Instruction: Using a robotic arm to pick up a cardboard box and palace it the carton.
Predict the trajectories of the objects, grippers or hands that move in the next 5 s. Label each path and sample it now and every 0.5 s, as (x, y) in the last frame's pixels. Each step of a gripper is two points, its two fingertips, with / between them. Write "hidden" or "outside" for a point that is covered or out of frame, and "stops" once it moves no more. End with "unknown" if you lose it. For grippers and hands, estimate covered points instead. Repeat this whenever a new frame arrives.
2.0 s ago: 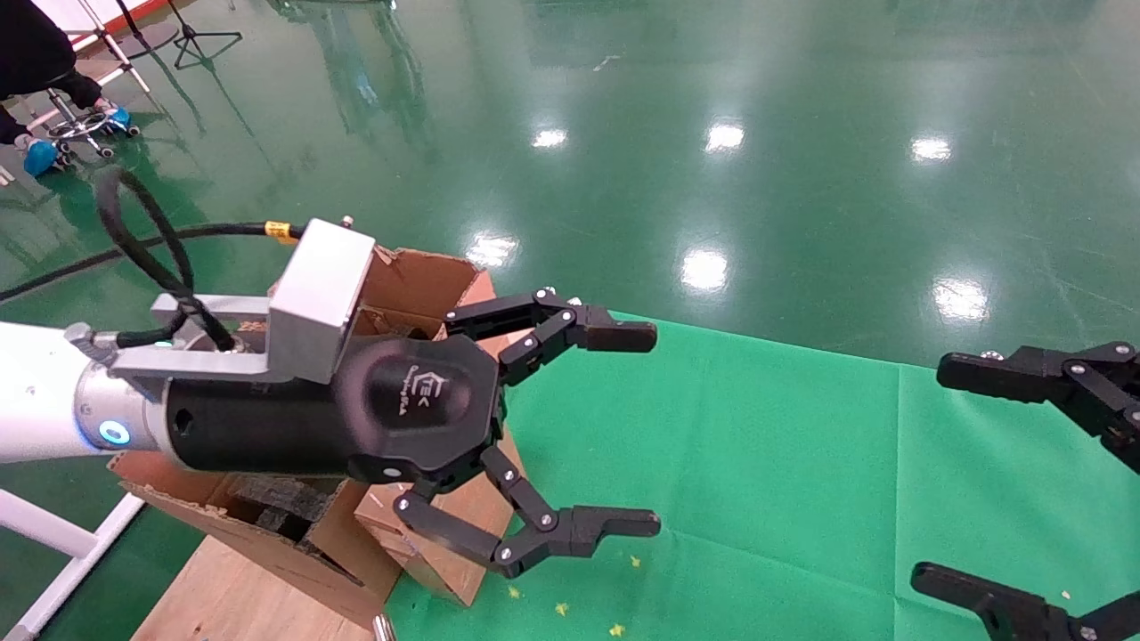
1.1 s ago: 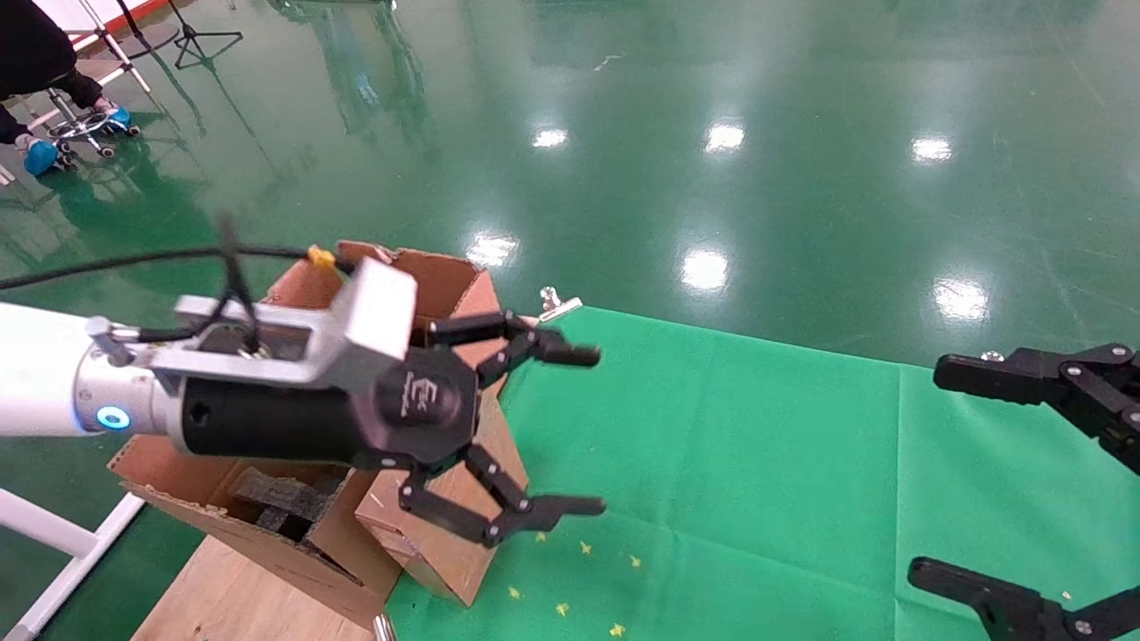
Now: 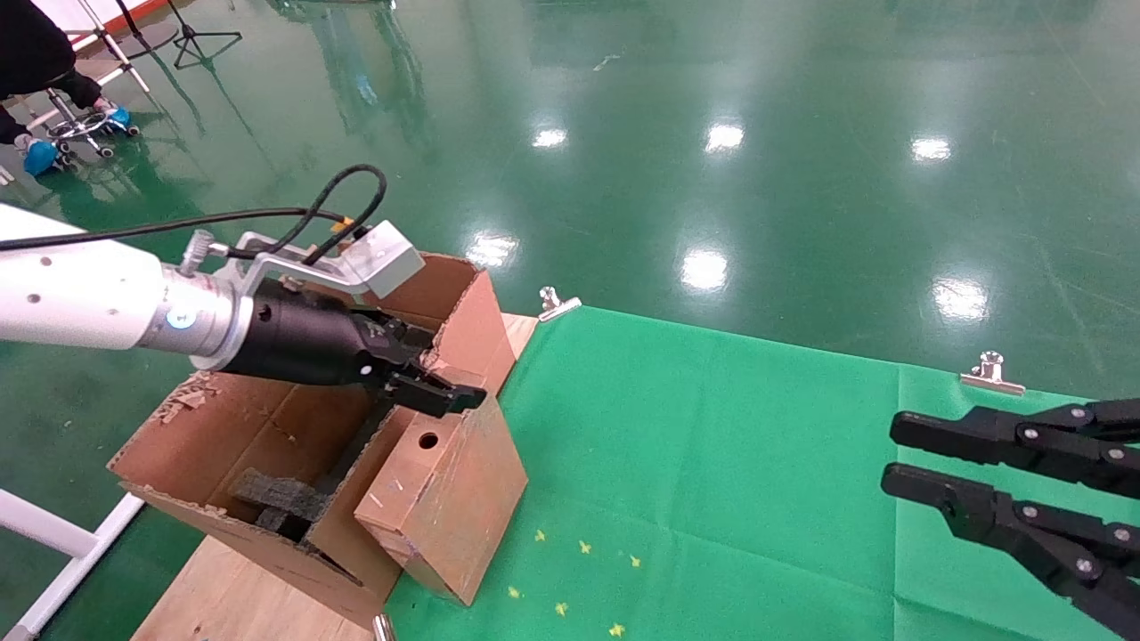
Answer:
small cardboard box: (444, 484) (444, 484) (444, 484) (460, 453) (476, 422) (403, 383) (271, 340) (254, 360) (267, 397) (286, 420) (308, 433)
robot's left gripper: (485, 403)/(452, 350) (485, 462)/(453, 408) (482, 465)/(451, 411) (483, 460)/(457, 416) (492, 406)/(477, 382) (406, 204)/(392, 186) (285, 272)/(270, 259) (270, 337)/(255, 327) (279, 376)/(267, 368) (284, 384)/(270, 375) (298, 376)/(272, 359)
robot's right gripper: (1061, 544)/(1066, 481) (1058, 517)/(1059, 504) (1058, 520)/(1060, 500) (1063, 549)/(1069, 477) (1088, 603)/(1098, 446) (1113, 637)/(1122, 432) stops

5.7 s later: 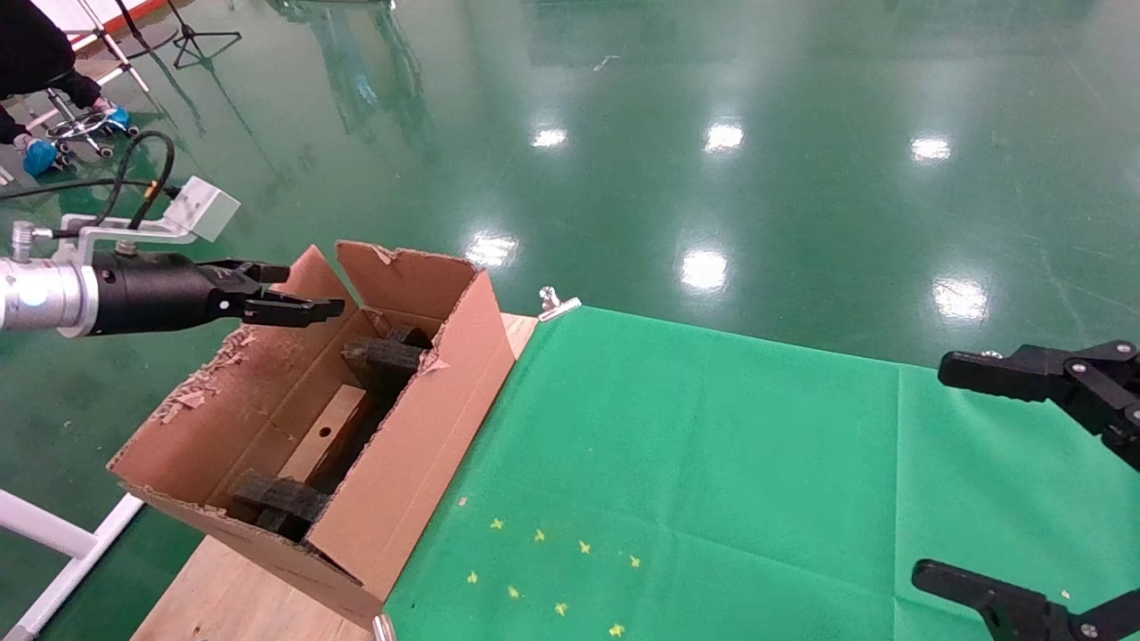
robot's left gripper: (337, 304)/(297, 276) (372, 288)/(333, 253) (449, 278)/(415, 231) (533, 307)/(508, 238) (618, 414)/(607, 298) (654, 532)/(657, 365) (650, 514)/(651, 355) (649, 507)/(649, 351) stops

